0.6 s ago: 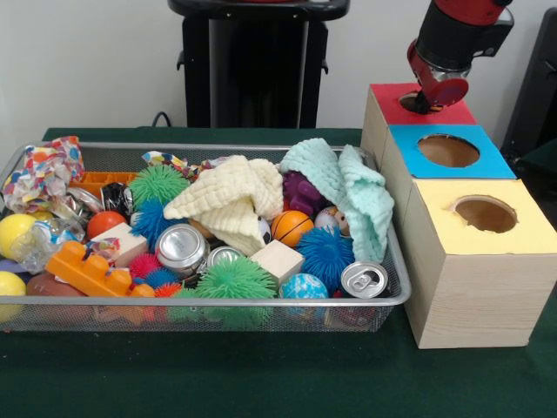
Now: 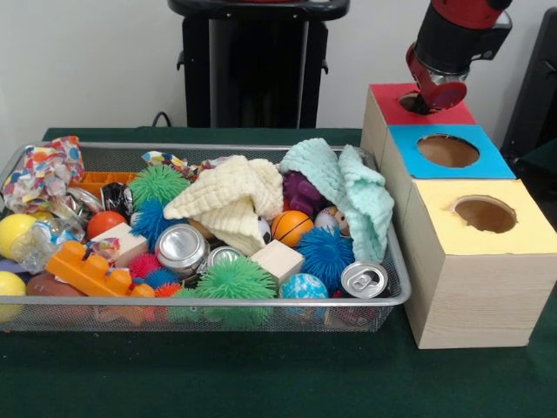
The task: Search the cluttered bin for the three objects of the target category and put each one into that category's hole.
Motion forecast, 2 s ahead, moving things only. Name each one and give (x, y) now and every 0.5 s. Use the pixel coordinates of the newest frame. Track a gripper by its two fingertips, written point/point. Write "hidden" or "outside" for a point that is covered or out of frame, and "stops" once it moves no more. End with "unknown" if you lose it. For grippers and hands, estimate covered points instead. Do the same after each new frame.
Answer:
gripper: (407, 120)/(407, 120) (405, 133)/(405, 133) (406, 133)/(406, 133) (402, 89)/(402, 89) (395, 57)/(395, 57)

